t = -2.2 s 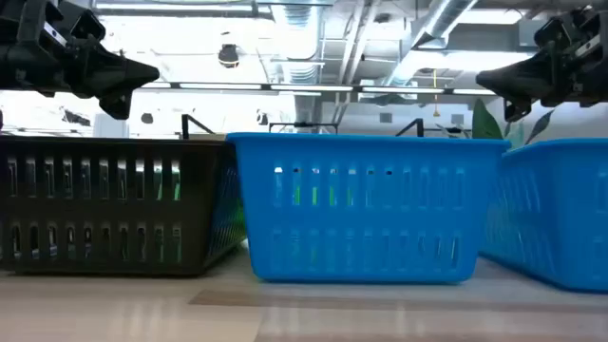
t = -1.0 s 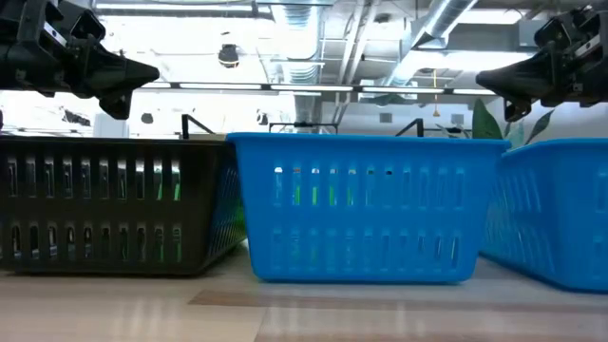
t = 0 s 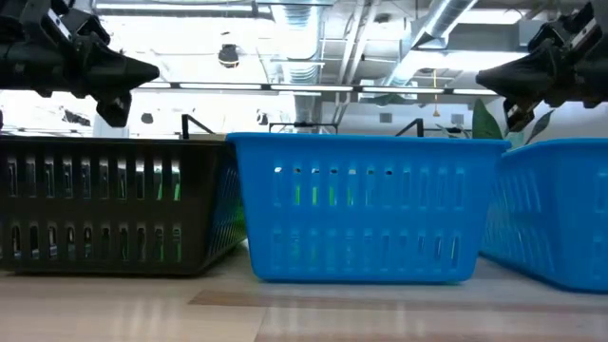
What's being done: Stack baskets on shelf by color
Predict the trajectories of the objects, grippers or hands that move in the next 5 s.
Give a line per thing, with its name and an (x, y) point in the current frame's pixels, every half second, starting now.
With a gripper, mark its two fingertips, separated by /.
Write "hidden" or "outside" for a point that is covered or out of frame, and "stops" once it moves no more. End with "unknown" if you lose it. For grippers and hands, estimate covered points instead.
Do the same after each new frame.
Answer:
blue plastic basket: hidden hidden hidden hidden hidden hidden hidden hidden hidden (451, 109) (380, 102)
robot's left gripper: (158, 74)/(158, 74) (163, 79)/(163, 79) (165, 76)/(164, 70) (166, 80)/(161, 56) (164, 94)/(160, 71) stops
robot's right gripper: (476, 76)/(472, 83) (475, 75)/(471, 82) (476, 33)/(468, 53) (466, 67)/(462, 87) (550, 179)/(538, 182) (550, 191)/(535, 189) (554, 201)/(544, 199) (567, 194)/(566, 194) (531, 121)/(531, 121) (409, 41)/(409, 41) (369, 66)/(369, 66)

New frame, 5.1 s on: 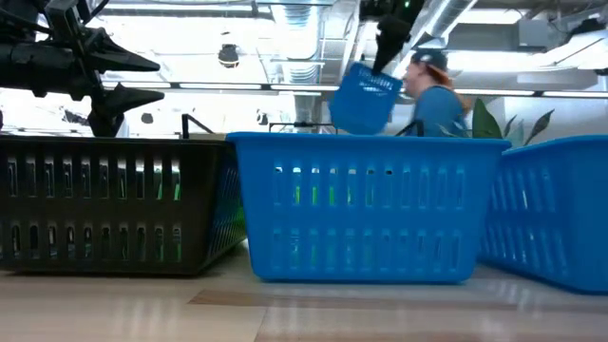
blue plastic basket: (366, 101) (375, 113) (379, 122) stops
green plastic basket: hidden hidden hidden hidden hidden hidden hidden hidden (400, 152) (369, 36) (315, 11)
robot's right gripper: (372, 77)/(372, 77) (368, 102)/(368, 102) (366, 118)/(364, 118) (357, 95)/(358, 97) (388, 66)/(392, 76) (462, 132)/(468, 138) (429, 191)/(439, 192) (440, 215)/(443, 214) (435, 173)/(435, 173) (383, 46)/(383, 47) (331, 27)/(332, 28)

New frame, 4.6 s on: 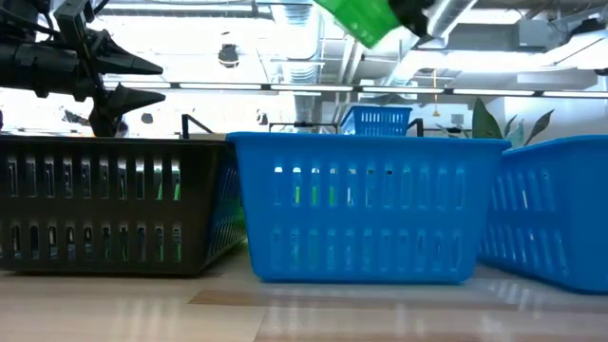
green plastic basket: (361, 8) (304, 11) (304, 60) (302, 101) (312, 123) stops
robot's left gripper: (164, 96)/(162, 73) (164, 96)/(162, 73) (165, 96)/(162, 74) (165, 96)/(162, 74) (165, 96)/(162, 74) (165, 98)/(163, 77) (159, 116)/(161, 98) (158, 117)/(160, 98) (157, 119)/(160, 100) (155, 122)/(158, 104) (154, 124)/(157, 106)
robot's right gripper: (369, 31)/(369, 32) (323, 34)/(323, 34) (311, 90)/(311, 90) (317, 109)/(317, 110) (319, 116)/(319, 116) (314, 89)/(316, 92) (338, 31)/(337, 46) outside/(280, 29) (130, 4)/(157, 71) (9, 26)/(87, 100) (81, 175)/(129, 184)

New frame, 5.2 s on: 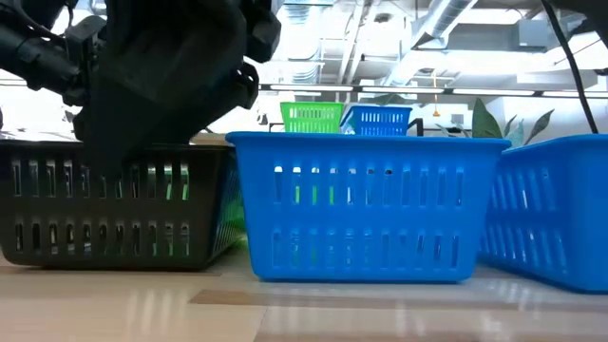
black plastic basket: (119, 203) (108, 157) (207, 0) (233, 35) (245, 96) (248, 112) (247, 123) stops
robot's left gripper: (154, 124)/(157, 106) (155, 123)/(158, 105) (155, 123)/(158, 105) (155, 88)/(157, 70) (137, 37)/(136, 17) (128, 48)/(129, 31) (128, 47)/(129, 31) (127, 50)/(128, 33) (124, 54)/(126, 38) stops
robot's right gripper: (93, 171)/(122, 178) (117, 116)/(118, 117) outside (235, 3)/(235, 4) (242, 86)/(242, 86) (243, 105)/(243, 105) (246, 113)/(248, 112) (223, 61)/(233, 65) (106, 55)/(126, 61) (59, 91)/(87, 97) (46, 139)/(76, 140)

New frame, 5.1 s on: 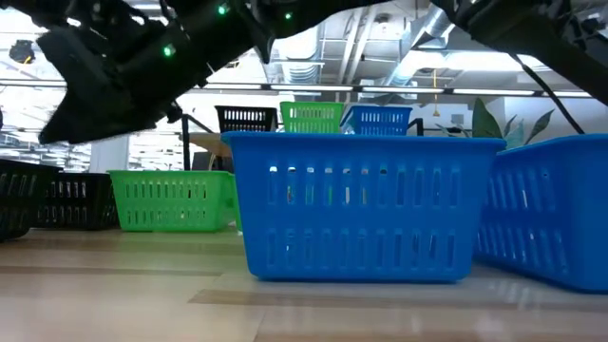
black plastic basket: (70, 200) (70, 200) (70, 200) (70, 200) (70, 200) (70, 200) (78, 192) (61, 177) (116, 79) (165, 51) (209, 69)
green plastic basket: (173, 200) (173, 200) (173, 200) (173, 200) (173, 200) (173, 200) (188, 190) (191, 200) stops
robot's right gripper: (42, 137)/(72, 139) (58, 153)/(86, 153) (57, 152)/(84, 152) (60, 156)/(86, 155) (62, 160)/(87, 160) (75, 175)/(98, 173) (92, 185)/(104, 183) (85, 173)/(86, 173) (113, 63)/(113, 63) outside (265, 50)/(265, 50)

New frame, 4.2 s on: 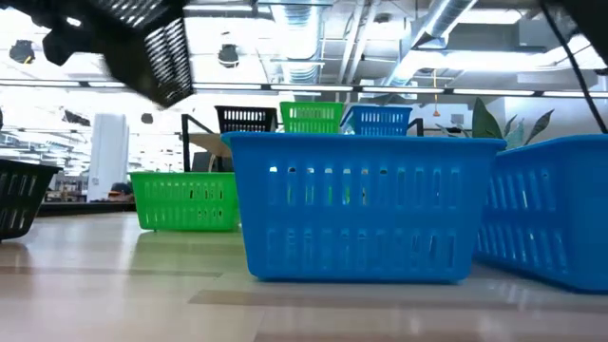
black plastic basket: (138, 40) (182, 58) (227, 76) (251, 86) (250, 92) (249, 96) (249, 97) (250, 105) (249, 117) stops
robot's right gripper: (155, 6)/(155, 6) outside (273, 73)/(273, 73) (268, 77)/(268, 77) (267, 87)/(267, 86) (267, 88)/(268, 87) (267, 90)/(267, 89) (268, 93)/(269, 90) (260, 67)/(263, 64) (223, 13)/(229, 22) outside

